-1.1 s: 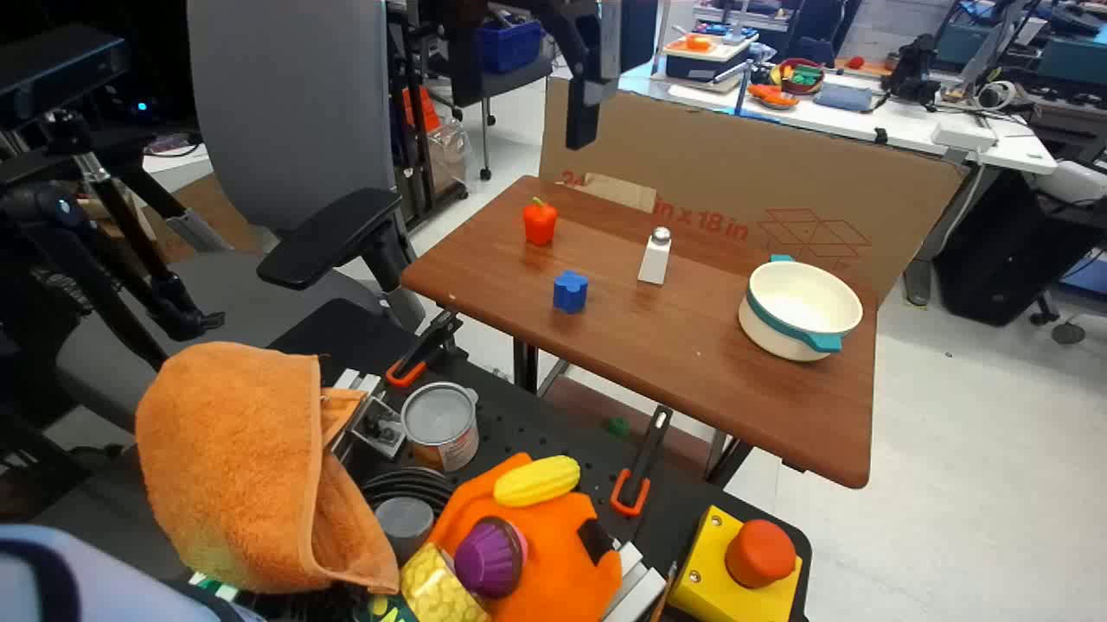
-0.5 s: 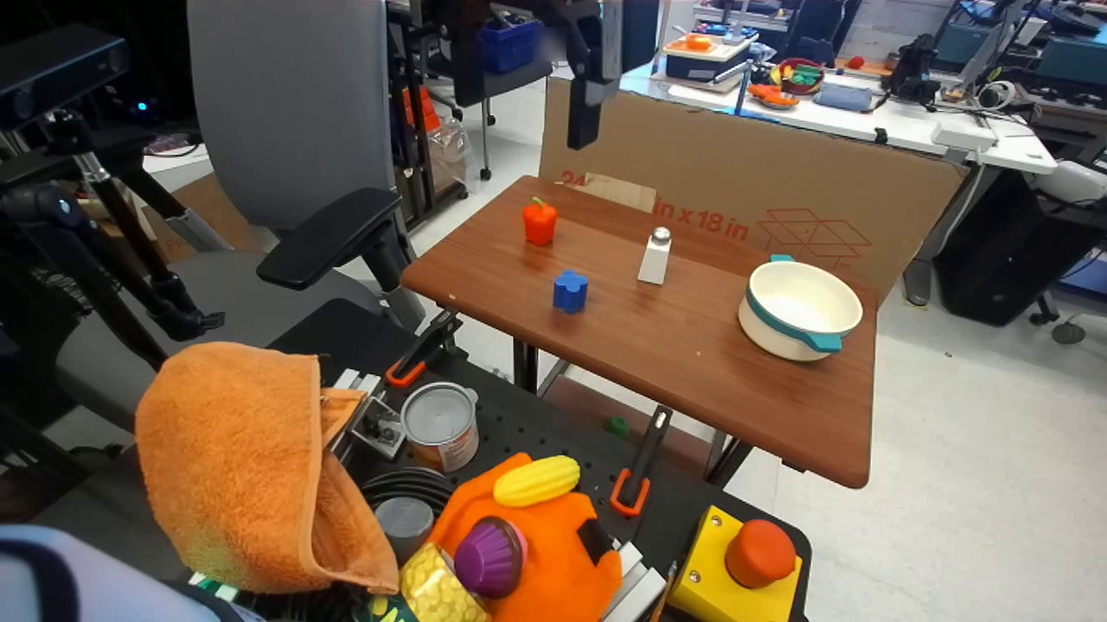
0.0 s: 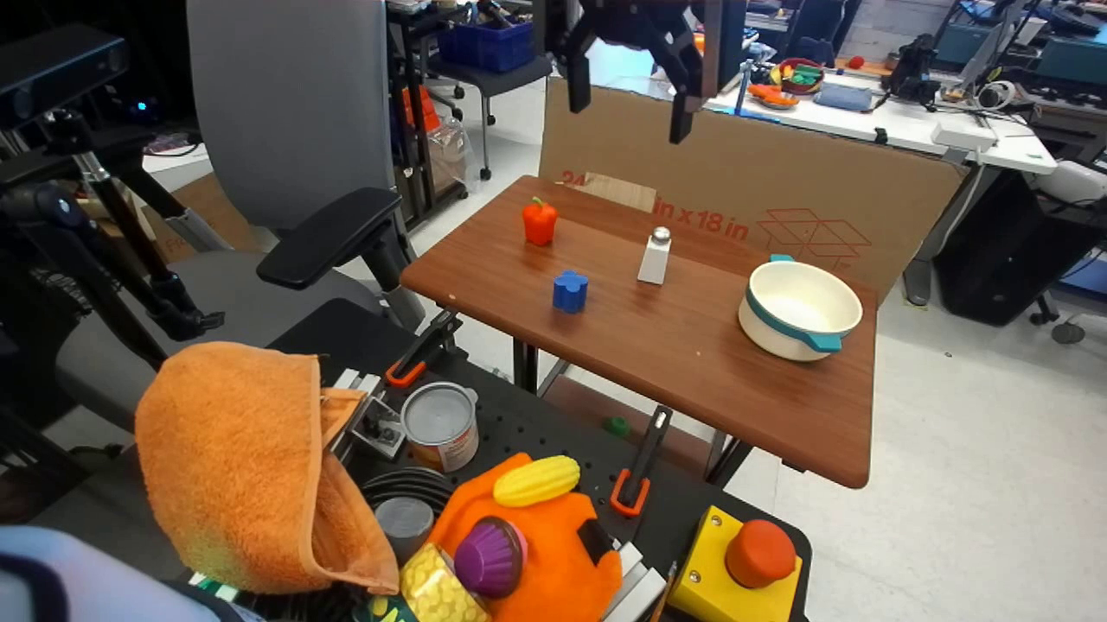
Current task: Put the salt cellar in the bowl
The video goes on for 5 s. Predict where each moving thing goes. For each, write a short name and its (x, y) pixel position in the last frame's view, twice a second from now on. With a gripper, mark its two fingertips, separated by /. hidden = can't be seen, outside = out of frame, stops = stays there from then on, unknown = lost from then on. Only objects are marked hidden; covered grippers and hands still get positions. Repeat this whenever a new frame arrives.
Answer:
white salt shaker with silver cap: (656, 257) (656, 257) (656, 257) (656, 257) (656, 257) (653, 257) (675, 248) (735, 227) (796, 207) (833, 223) (845, 259)
gripper: (679, 136)/(587, 110) (729, 209)/(652, 186) (725, 238)/(659, 217) (677, 230)/(617, 213) (671, 248)/(612, 234) (667, 255)/(625, 246) (666, 256)/(644, 251) (702, 191)/(677, 186) (804, 191)/(772, 183) (867, 226)/(833, 216) (861, 269)/(830, 258)

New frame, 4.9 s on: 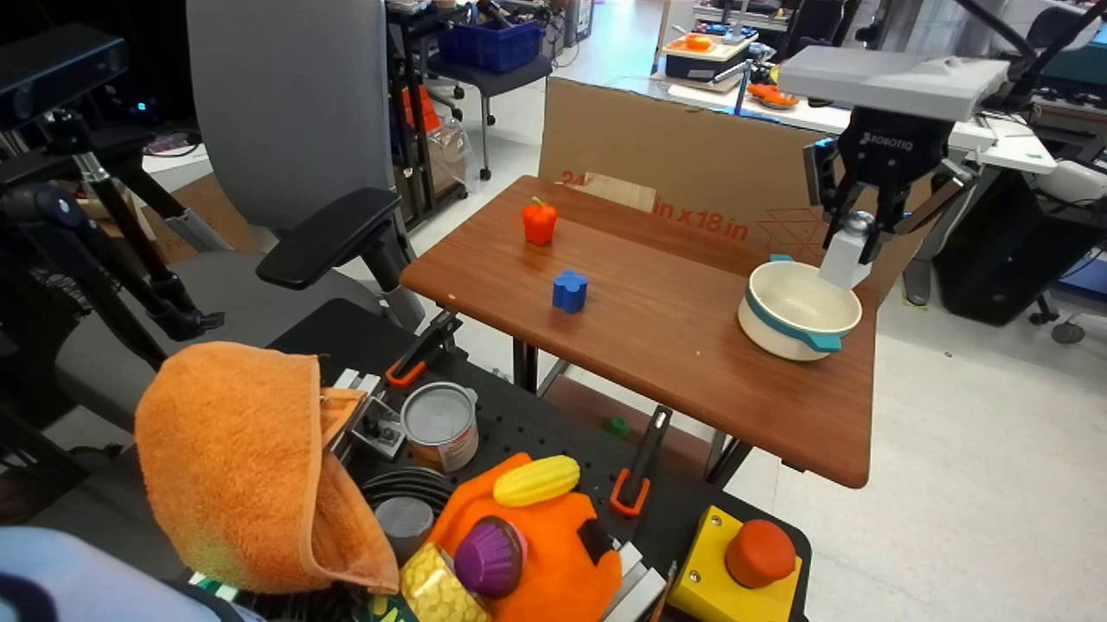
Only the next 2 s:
white salt shaker with silver cap: (849, 252) (831, 278) (796, 299) (793, 303) (791, 308)
gripper: (865, 261)/(834, 249) (847, 285)/(819, 274) (809, 309)/(783, 299) (814, 309)/(775, 296) (862, 241)/(777, 223)

